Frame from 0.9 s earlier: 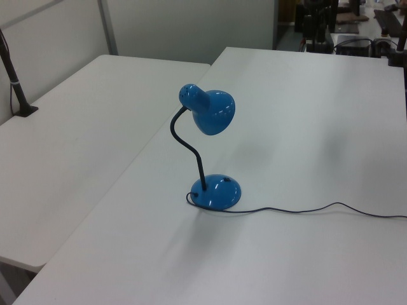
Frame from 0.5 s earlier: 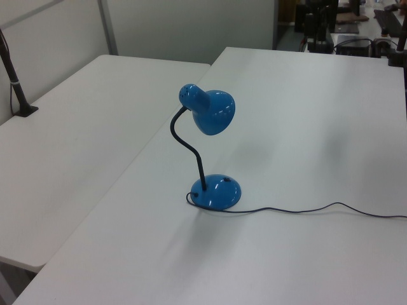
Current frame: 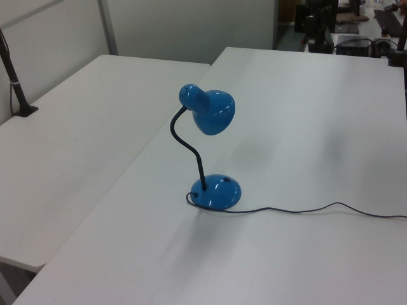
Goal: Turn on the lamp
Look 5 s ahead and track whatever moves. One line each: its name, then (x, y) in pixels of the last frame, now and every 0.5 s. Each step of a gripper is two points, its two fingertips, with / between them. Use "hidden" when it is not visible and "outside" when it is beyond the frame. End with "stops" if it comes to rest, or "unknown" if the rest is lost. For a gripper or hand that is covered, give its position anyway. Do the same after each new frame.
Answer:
gripper: (321, 44)/(313, 51) (312, 52)/(312, 53) (283, 81)/(283, 81) (253, 126)/(253, 126) (241, 154)/(242, 154) (236, 167)/(236, 167) (229, 176)/(229, 177) (226, 179)/(226, 179) (226, 180)/(226, 180) stops

